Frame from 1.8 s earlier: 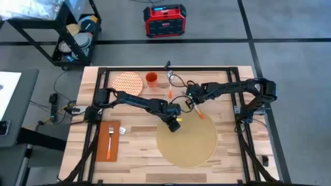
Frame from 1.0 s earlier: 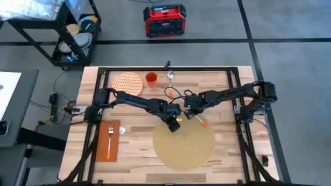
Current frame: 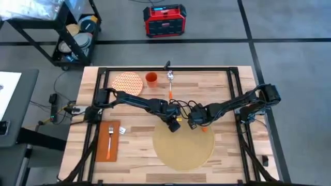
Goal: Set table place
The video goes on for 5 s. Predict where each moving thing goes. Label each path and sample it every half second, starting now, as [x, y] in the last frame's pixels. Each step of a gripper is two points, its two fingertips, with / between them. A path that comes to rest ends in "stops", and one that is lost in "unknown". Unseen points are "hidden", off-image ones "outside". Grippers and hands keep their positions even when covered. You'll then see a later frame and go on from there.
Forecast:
round tan placemat: [184, 142] [184, 142] [184, 142] [184, 142] [182, 140] [180, 138] [178, 138] [177, 136] [176, 135] [174, 133] [173, 131]
knife with orange handle: [196, 118] [196, 127] [195, 133] [195, 134] [193, 133] [191, 132] [190, 132] [189, 131] [188, 131] [186, 130] [183, 127]
left gripper: [175, 121]/[174, 123] [176, 121]/[174, 123] [176, 121]/[175, 123] [176, 120]/[175, 122] [174, 118]/[173, 120] [168, 122]/[167, 124] [162, 127]/[161, 129] [161, 123]/[160, 125] [160, 121]/[159, 123] [158, 119]/[156, 121] [152, 114]/[151, 116]
right gripper: [195, 119]/[197, 117] [195, 128]/[197, 127] [194, 134]/[197, 133] [194, 136]/[198, 134] [195, 135]/[199, 134] [194, 135]/[200, 133] [193, 135]/[199, 133] [192, 136]/[197, 134] [193, 137]/[197, 135] [194, 131]/[197, 127] [186, 106]/[188, 101]

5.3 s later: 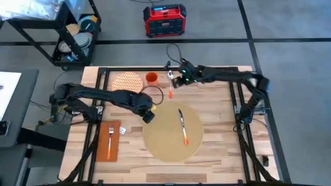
left gripper: [150, 112]/[148, 114] [140, 103]/[138, 106] [129, 95]/[128, 98] [129, 94]/[128, 97] [129, 94]/[128, 97] [130, 94]/[129, 97] [131, 94]/[130, 97] [146, 91]/[144, 94] [170, 86]/[168, 90] [175, 88]/[170, 91] [174, 79]/[168, 80]
right gripper: [176, 85]/[176, 80] [172, 85]/[175, 82] [168, 85]/[173, 84] [168, 86]/[173, 85] [168, 87]/[173, 86] [169, 80]/[174, 80] [169, 77]/[174, 78] [183, 70]/[189, 70] [208, 56]/[213, 56] [208, 59]/[213, 58] [207, 61]/[212, 60]

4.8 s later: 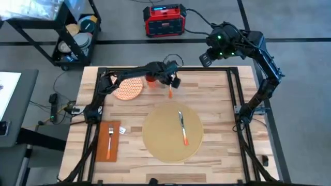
left gripper: [174, 81]/[168, 83] [174, 75]/[168, 75] [173, 77]/[168, 77] [173, 77]/[169, 77] [175, 77]/[172, 77] [177, 76]/[174, 77] [167, 67]/[163, 69] [140, 58]/[136, 62] [125, 68]/[122, 71] [125, 76]/[125, 78] [124, 77]/[124, 79]
right gripper: [207, 61]/[212, 60] [206, 61]/[212, 60] [206, 63]/[211, 62] [208, 65]/[212, 63] [208, 59]/[208, 55] [208, 60]/[208, 57] [206, 59]/[207, 56] [192, 73]/[194, 69] [178, 83]/[180, 79] [176, 84]/[180, 82] [175, 83]/[181, 84]

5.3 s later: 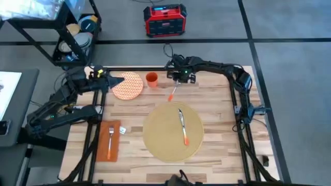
round tan placemat: [173, 132] [173, 132] [173, 132] [173, 132] [173, 132] [173, 132] [175, 132] [177, 133] [179, 134] stops
knife with orange handle: [183, 127] [183, 127] [183, 127] [183, 127] [183, 127] [183, 127] [185, 129] [187, 131] [189, 134] stops
spoon with orange handle: [175, 88] [175, 88] [175, 88] [175, 88] [175, 88] [175, 88] [178, 89] [181, 90] [185, 91] [189, 106] [194, 121]
left gripper: [125, 78]/[124, 80] [131, 80]/[131, 81] [130, 79]/[130, 81] [129, 76]/[129, 78] [128, 74]/[128, 75] [128, 73]/[127, 75] [127, 74]/[127, 75] [127, 74]/[127, 75] [127, 74]/[126, 75] [127, 75]/[127, 77] [128, 77]/[127, 79]
right gripper: [175, 82]/[182, 83] [174, 74]/[182, 74] [177, 72]/[184, 71] [176, 74]/[183, 73] [177, 77]/[182, 77] [178, 78]/[181, 78] [178, 79]/[181, 79] [179, 80]/[181, 80] [179, 82]/[182, 81] [188, 95]/[191, 95] [197, 108]/[200, 109]

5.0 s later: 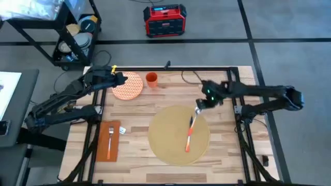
spoon with orange handle: [194, 121] [201, 131] [199, 133] stops
left gripper: [128, 77]/[127, 79] [133, 80]/[133, 82] [134, 80]/[133, 82] [134, 81]/[133, 83] [134, 81]/[133, 83] [134, 80]/[133, 82] [134, 80]/[133, 83] [139, 76]/[138, 78] [133, 76]/[130, 78] [123, 73]/[120, 74] [123, 75]/[120, 75]
right gripper: [197, 108]/[200, 109] [201, 119]/[204, 119] [199, 120]/[201, 120] [197, 121]/[200, 121] [197, 121]/[200, 121] [197, 121]/[201, 120] [197, 120]/[202, 121] [199, 107]/[204, 108] [201, 99]/[206, 99] stops

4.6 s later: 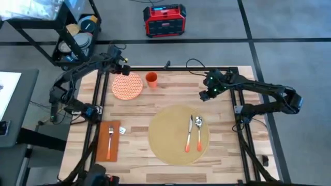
orange patterned plate: [127, 86] [127, 86] [127, 85] [126, 81] [128, 84] [128, 84] [134, 86] [141, 88] [149, 92] [154, 94] [154, 94]
orange cup: [152, 80] [152, 80] [152, 80] [152, 80] [152, 80] [152, 80] [155, 80] [160, 79] [166, 78] [169, 78] [169, 78]
left gripper: [122, 72]/[118, 73] [122, 75]/[120, 75] [121, 75]/[119, 75] [119, 75]/[117, 75] [127, 78]/[124, 78] [123, 71]/[120, 72] [125, 75]/[123, 76] [130, 78]/[127, 79] [136, 77]/[134, 78] [139, 78]/[137, 80] [139, 83]/[136, 85]
right gripper: [202, 98]/[207, 99] [201, 100]/[207, 101] [201, 103]/[206, 104] [201, 103]/[206, 104] [200, 102]/[206, 103] [200, 102]/[206, 103] [200, 103]/[206, 103] [200, 103]/[206, 104] stops

